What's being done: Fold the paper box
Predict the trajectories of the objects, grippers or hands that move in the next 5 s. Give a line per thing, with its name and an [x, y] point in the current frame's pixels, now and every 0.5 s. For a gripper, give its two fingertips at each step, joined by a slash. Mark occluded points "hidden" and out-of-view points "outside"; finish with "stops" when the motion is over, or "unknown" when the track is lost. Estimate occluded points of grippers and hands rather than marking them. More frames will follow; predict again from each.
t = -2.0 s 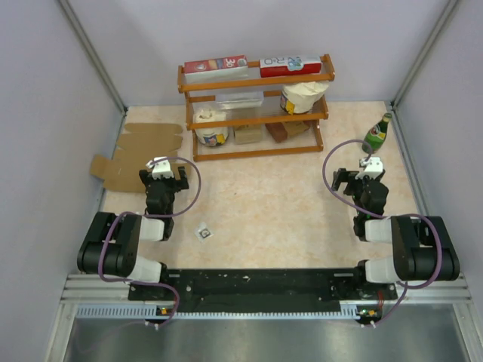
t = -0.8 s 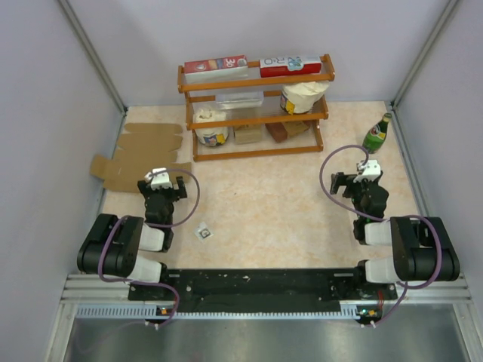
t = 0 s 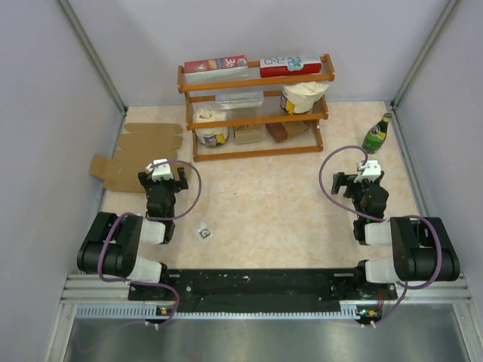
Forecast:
flat brown cardboard box blank: [142, 158] [142, 158] [142, 158] [142, 158] [142, 158] [142, 158] [142, 158] [142, 158] [142, 158] [148, 163] [150, 178]
robot's right gripper: [336, 174]/[361, 173] [356, 145]/[381, 156] [310, 158]/[330, 166] [239, 175]/[255, 178] [206, 171]/[218, 174] [191, 172]/[201, 176] [184, 169]/[192, 172] [180, 175]/[187, 178] [179, 175]/[183, 178] [187, 181]/[187, 181] [196, 192]/[196, 192]

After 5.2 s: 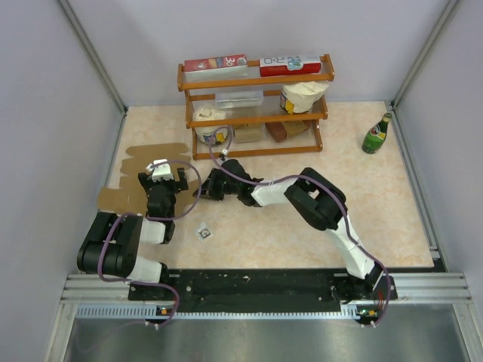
flat brown cardboard box blank: [150, 184] [163, 187] [176, 190] [193, 190] [219, 187] [242, 191] [262, 204] [278, 208] [273, 214] [272, 214] [269, 213]
robot's left gripper: [154, 173]/[179, 170] [154, 173]/[179, 170] [154, 173]/[179, 170] [154, 173]/[179, 170] [154, 173]/[179, 170] [146, 159]/[172, 152] [165, 165]/[189, 161] [175, 166]/[198, 163] [183, 157]/[205, 157] [220, 133]/[231, 143] [255, 139]/[258, 160]
robot's right gripper: [193, 195]/[193, 195] [200, 199]/[200, 199] [214, 200]/[214, 200] [229, 197]/[229, 197] [251, 195]/[251, 195] [273, 196]/[273, 196] [297, 216]/[297, 216] [315, 209]/[315, 209] [320, 208]/[320, 208] [314, 197]/[314, 197] [306, 195]/[306, 195]

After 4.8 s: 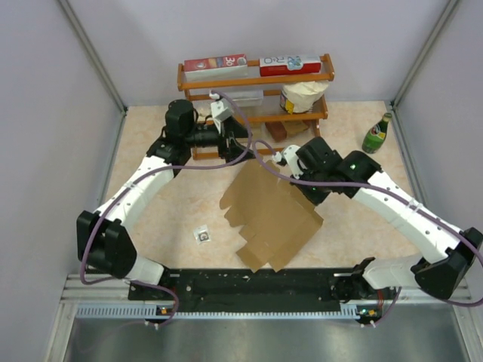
flat brown cardboard box blank: [271, 214] [267, 210] [266, 208] [267, 204] [265, 203] [263, 201] [260, 200] [256, 198] [252, 200] [250, 203] [246, 218]
robot's left gripper: [251, 135]/[256, 154] [273, 146]/[271, 168] [287, 161]/[281, 181] [299, 175]/[293, 190] [302, 181]/[300, 187] [301, 185]/[301, 185] [294, 160]/[294, 160] [290, 158]/[290, 158] [287, 159]/[287, 159] [286, 160]/[286, 160] [279, 175]/[279, 175]
robot's right gripper: [309, 197]/[309, 197] [307, 194]/[307, 194] [308, 194]/[308, 194] [307, 192]/[307, 192] [307, 191]/[307, 191] [308, 188]/[317, 177] [325, 177]/[346, 165] [316, 178]/[337, 171] [304, 178]/[325, 172] [302, 170]/[321, 168] [298, 176]/[316, 174]

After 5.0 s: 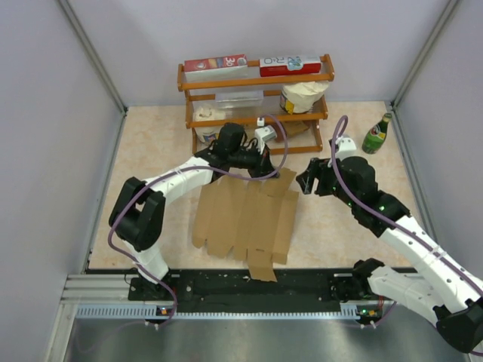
flat brown cardboard box blank: [245, 219] [245, 220] [245, 220] [244, 221] [245, 223] [245, 227] [245, 233] [246, 233] [244, 220] [249, 206] [248, 203]
robot's left gripper: [279, 175]/[279, 175] [278, 177]/[278, 177] [277, 177]/[277, 177] [277, 177]/[277, 177] [277, 180]/[277, 180] [272, 182]/[272, 182] [270, 186]/[270, 186] [271, 184]/[271, 184] [264, 171]/[264, 171] [263, 154]/[263, 154] [260, 153]/[260, 153]
robot's right gripper: [298, 176]/[316, 175] [297, 181]/[314, 180] [295, 184]/[311, 183] [291, 187]/[307, 186] [291, 191]/[307, 190] [294, 196]/[309, 197] [295, 201]/[310, 201] [295, 203]/[310, 204] [295, 200]/[310, 201] [291, 203]/[305, 205] [292, 200]/[307, 199]

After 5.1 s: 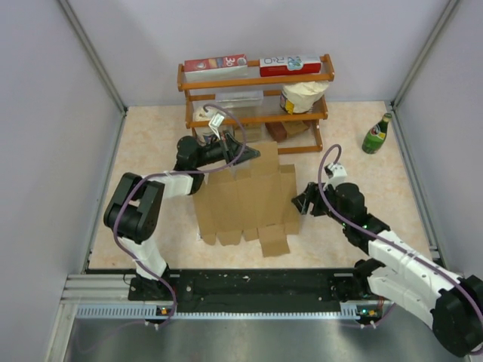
flat brown cardboard box blank: [248, 202] [245, 206] [244, 206] [246, 207] [254, 200] [273, 198] [287, 214] [285, 216] [282, 214] stops
robot's left gripper: [259, 152]/[259, 152] [257, 154]/[257, 154] [257, 155]/[257, 155] [256, 154]/[256, 154] [258, 141]/[259, 145] [255, 140]/[260, 145] [245, 143]/[255, 149] [241, 154]/[253, 158] [258, 174]/[265, 179] [258, 181]/[267, 186] [260, 178]/[269, 184]
robot's right gripper: [293, 198]/[308, 197] [285, 197]/[296, 194] [281, 199]/[287, 197] [282, 199]/[282, 199] [288, 192]/[288, 192] [303, 188]/[303, 188] [315, 198]/[315, 198] [311, 196]/[311, 196] [310, 194]/[310, 194] stops

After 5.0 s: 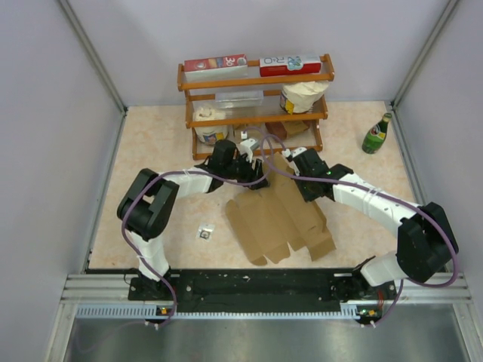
robot's left gripper: [260, 179]/[269, 184] [265, 184]/[270, 188] [269, 190]/[274, 193] [271, 193]/[277, 197] [273, 195]/[279, 200] [272, 201]/[279, 204] [273, 183]/[277, 185] [279, 158]/[279, 158] [283, 177]/[283, 177] [285, 181]/[285, 181] [242, 150]/[252, 152]

